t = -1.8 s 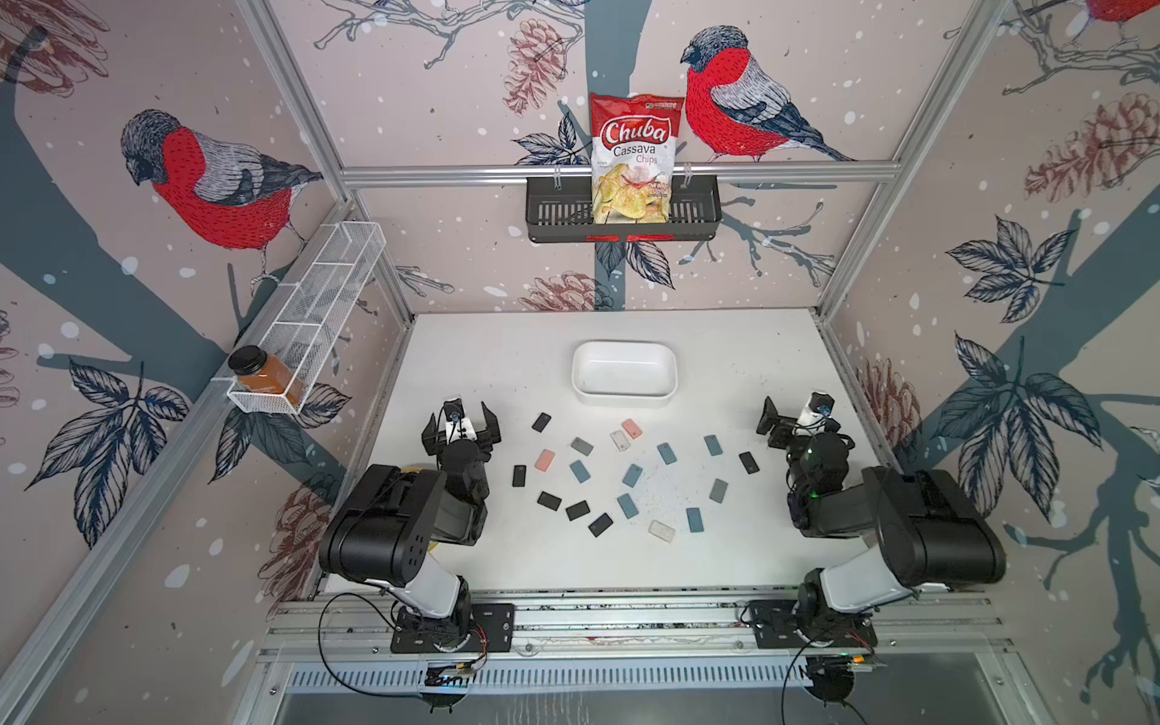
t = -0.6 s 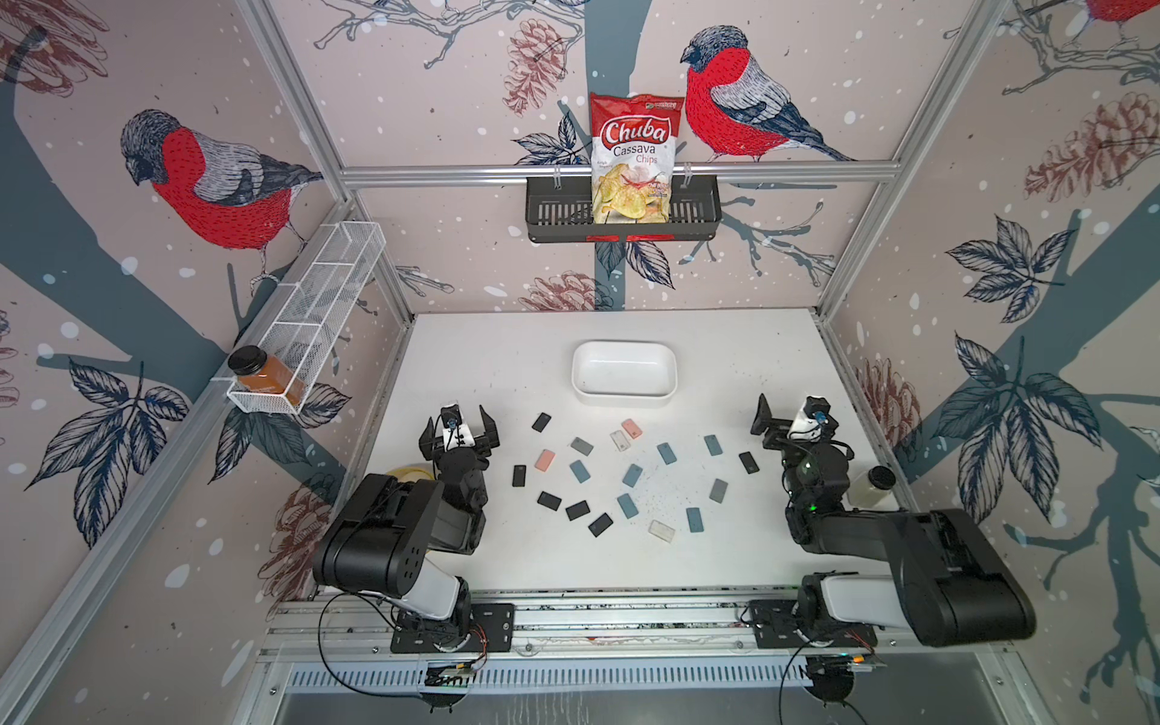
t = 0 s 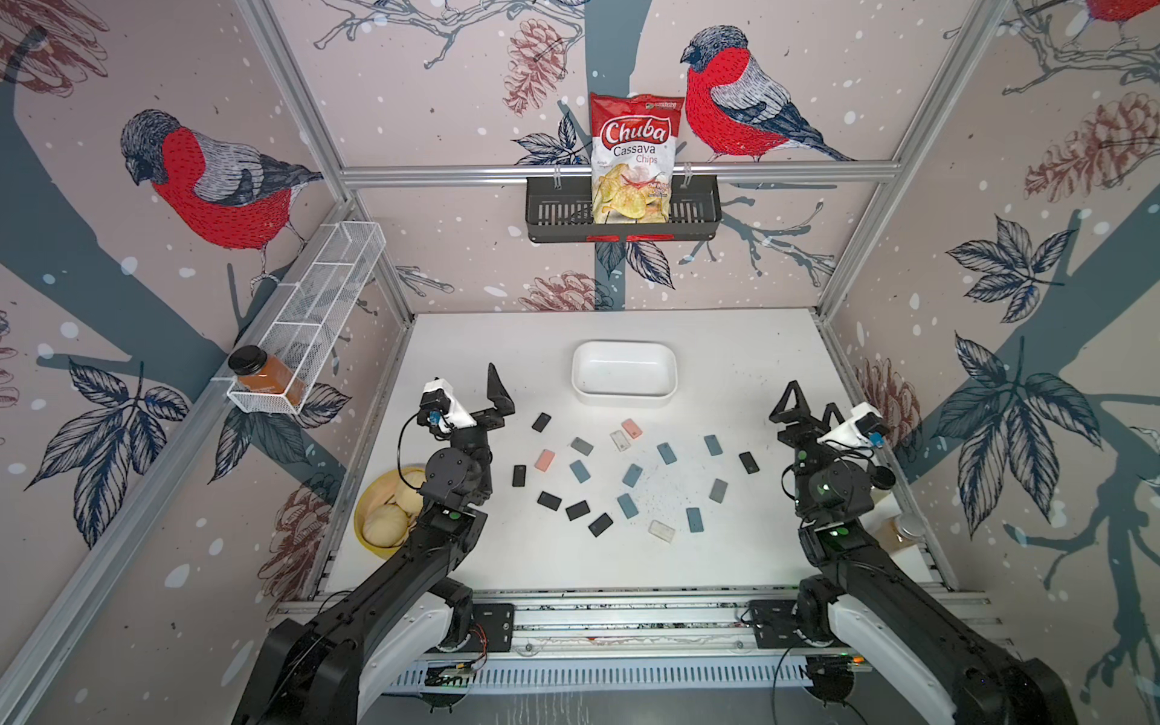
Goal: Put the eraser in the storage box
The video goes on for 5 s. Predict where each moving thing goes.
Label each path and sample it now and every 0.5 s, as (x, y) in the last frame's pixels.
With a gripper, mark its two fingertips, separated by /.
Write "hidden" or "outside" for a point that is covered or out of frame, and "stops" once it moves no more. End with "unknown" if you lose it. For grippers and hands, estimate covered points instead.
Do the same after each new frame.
robot's left gripper: (441, 379)/(491, 366) (464, 387)/(505, 370) (487, 417)/(527, 398) (494, 432)/(533, 412) (493, 442)/(532, 423) (497, 443)/(536, 425) (500, 443)/(539, 425) (507, 444)/(546, 428) (510, 445)/(550, 430) stops
robot's right gripper: (792, 382)/(829, 403) (781, 387)/(814, 413) (753, 428)/(796, 453) (740, 452)/(784, 469) (735, 461)/(771, 473) (738, 462)/(768, 472) (734, 464)/(759, 472) (733, 459)/(760, 467) (725, 462)/(746, 466) (732, 457)/(751, 463) (735, 457)/(746, 460)

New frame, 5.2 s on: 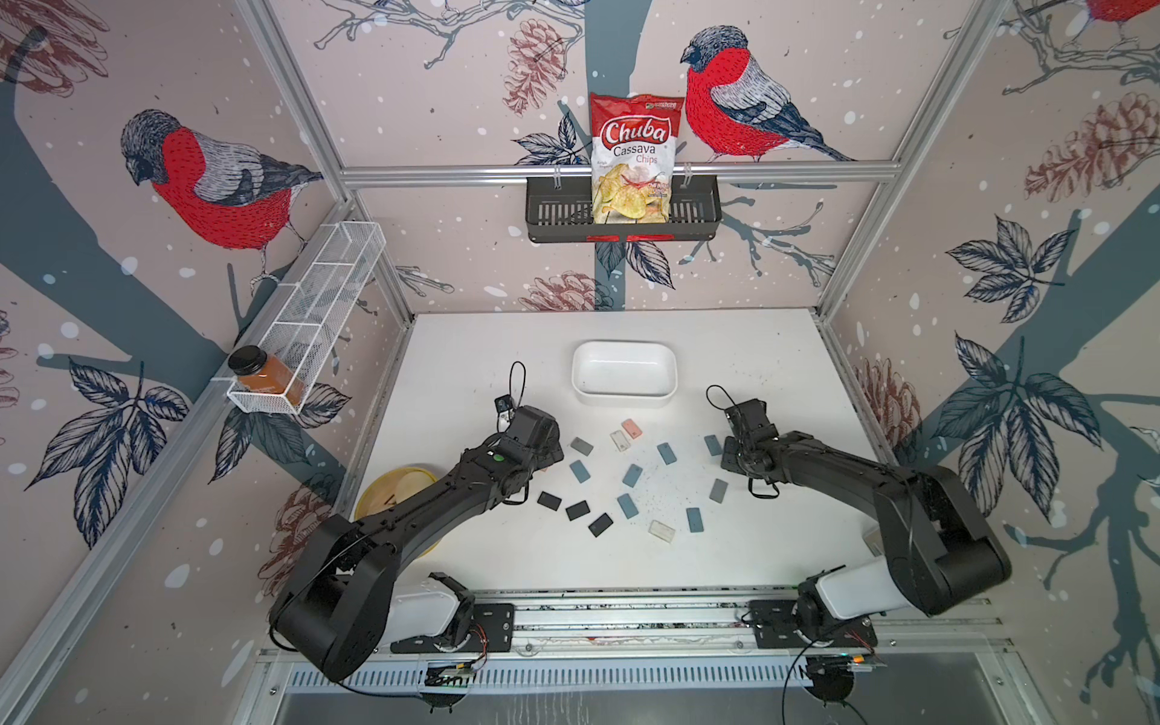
robot's left gripper: (511, 453)/(551, 439) (507, 463)/(547, 451) (498, 476)/(538, 463) (485, 479)/(525, 467) (489, 482)/(527, 473) (494, 484)/(527, 477) (501, 481)/(524, 477) (510, 479)/(522, 477) (512, 478)/(521, 476) stops
robot's right gripper: (735, 458)/(746, 460) (715, 425)/(726, 427) (663, 375)/(674, 376) (642, 373)/(651, 372) (635, 379)/(647, 378) (621, 379)/(661, 377) (626, 376)/(669, 374) (648, 381)/(694, 382) (673, 402)/(721, 403) (695, 428)/(743, 431) (700, 445)/(748, 450)

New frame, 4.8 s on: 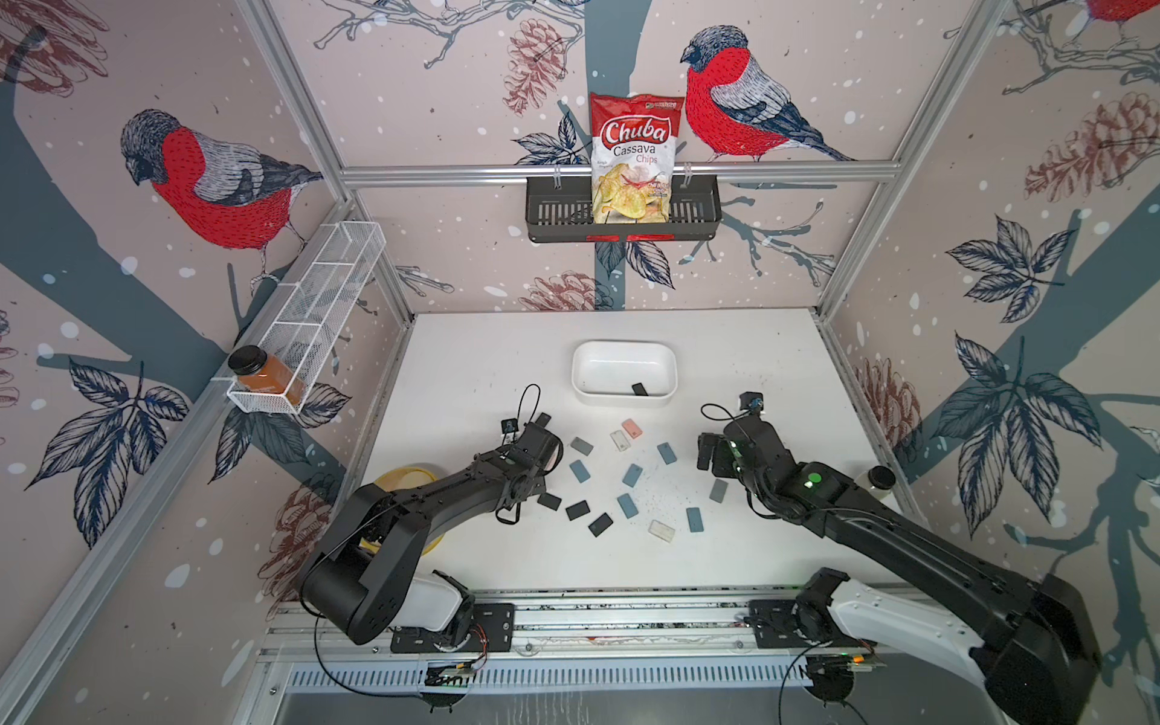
robot's left gripper: (514, 479)/(522, 477) (526, 453)/(534, 452) (556, 401)/(563, 400) (591, 369)/(598, 369) (598, 378)/(604, 378) (597, 384)/(603, 384) (595, 375)/(612, 377) (591, 360)/(629, 362) (587, 342)/(630, 346) (559, 375)/(603, 379) (533, 411)/(578, 413)
robot's right gripper: (699, 439)/(747, 443) (701, 452)/(748, 459) (702, 459)/(748, 471) (699, 474)/(745, 488) (698, 484)/(744, 498) (700, 489)/(747, 503) (700, 492)/(746, 505) (702, 494)/(744, 506) (708, 492)/(739, 502) (711, 494)/(732, 500) (713, 493)/(729, 498)

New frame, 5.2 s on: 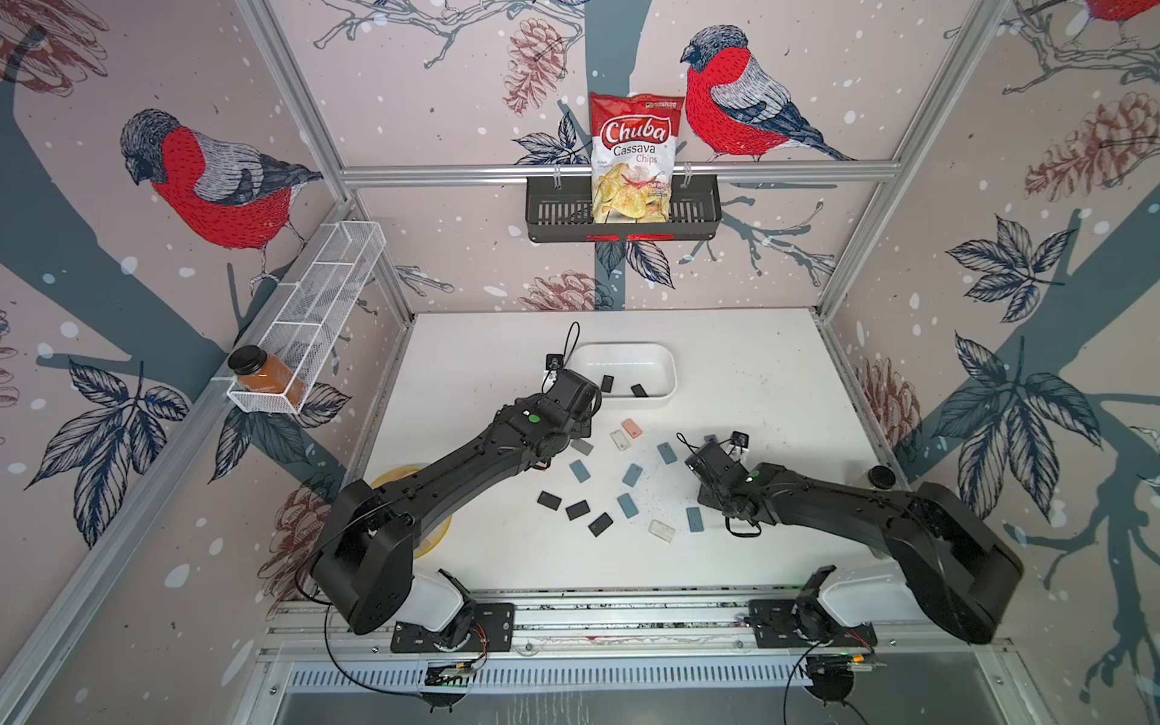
robot's left gripper: (533, 408)/(577, 410) (532, 407)/(576, 408) (531, 405)/(576, 406) (530, 405)/(574, 405) (531, 421)/(575, 413) (527, 460)/(569, 447) (527, 486)/(565, 464) (529, 499)/(564, 471) (531, 507)/(563, 476) (534, 510)/(564, 478) (538, 515)/(565, 485)
robot's right gripper: (714, 490)/(726, 493) (714, 489)/(725, 492) (711, 484)/(722, 487) (707, 457)/(718, 460) (685, 411)/(696, 413) (665, 380)/(675, 381) (647, 374)/(656, 375) (642, 379)/(652, 380) (637, 383)/(651, 384) (626, 383)/(657, 385) (624, 378)/(666, 381)

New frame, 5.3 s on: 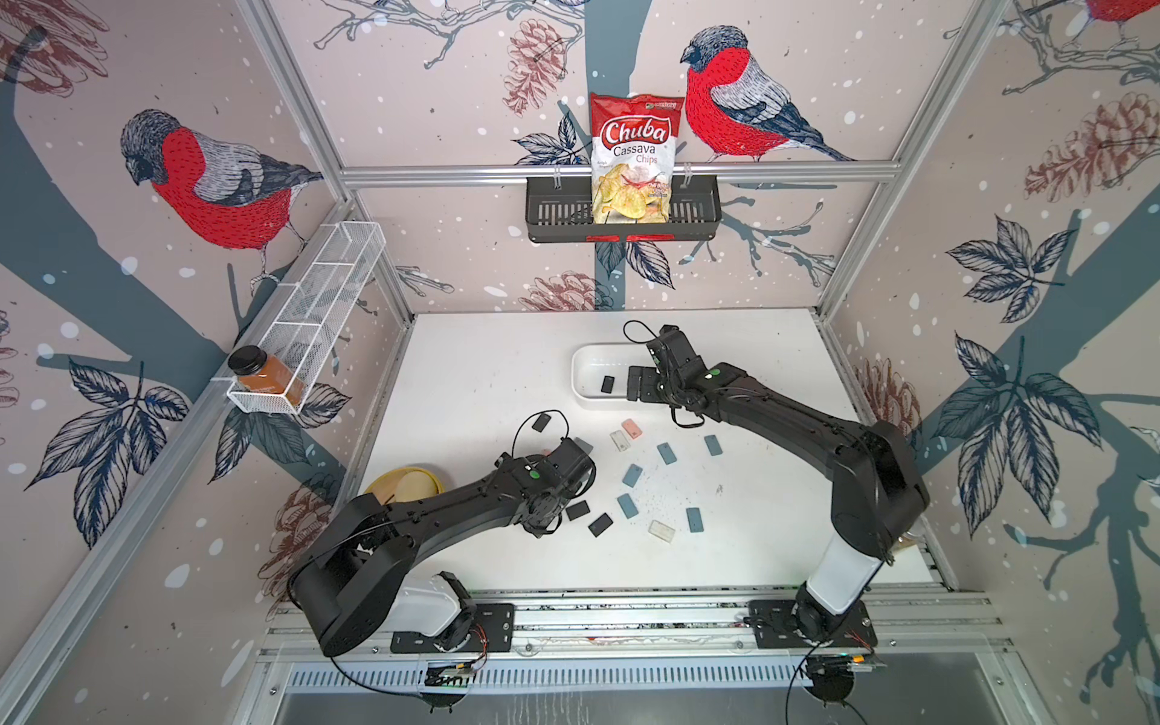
robot's left gripper: (541, 515)/(566, 485) (541, 514)/(562, 487) (542, 513)/(560, 491) (541, 511)/(555, 495) (540, 513)/(552, 501) (541, 512)/(549, 504) (542, 509)/(549, 504) (544, 505)/(551, 500) (566, 478)/(573, 474) (575, 439)/(582, 436) (586, 391)/(593, 389)
robot's right gripper: (628, 382)/(670, 385) (635, 387)/(679, 389) (640, 388)/(684, 390) (640, 388)/(684, 391) (640, 389)/(684, 391) (642, 391)/(686, 393) (649, 398)/(693, 400) (665, 410)/(710, 413) (675, 429)/(721, 433) (679, 453)/(724, 457) (680, 470)/(726, 475)

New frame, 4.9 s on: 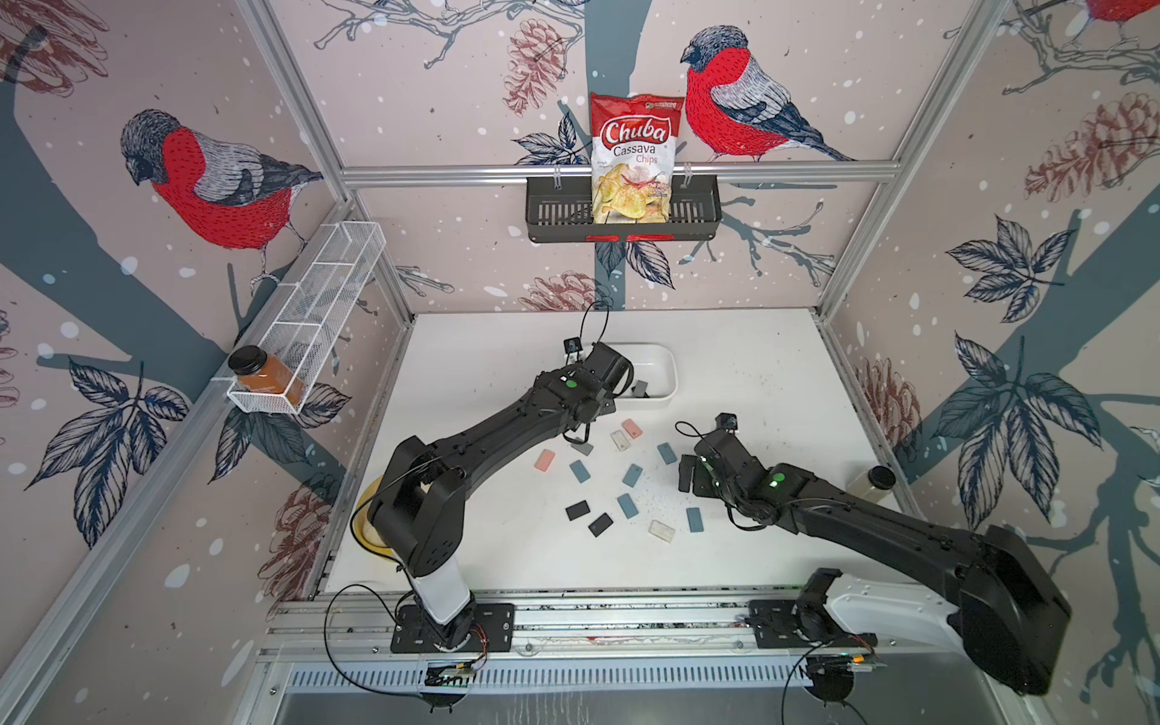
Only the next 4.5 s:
robot's left gripper: (584, 398)/(592, 397) (596, 376)/(603, 376) (598, 373)/(605, 374) (598, 377)/(606, 378) (598, 380)/(610, 381) (593, 372)/(620, 375) (586, 357)/(627, 358) (574, 382)/(618, 380) (557, 407)/(601, 401) (550, 429)/(594, 422)
robot's right gripper: (680, 467)/(726, 472) (677, 484)/(724, 489) (678, 501)/(725, 505) (676, 509)/(724, 512) (676, 511)/(724, 514) (677, 511)/(724, 514) (678, 516)/(724, 518) (681, 518)/(719, 520) (684, 518)/(710, 519) (687, 518)/(705, 519)

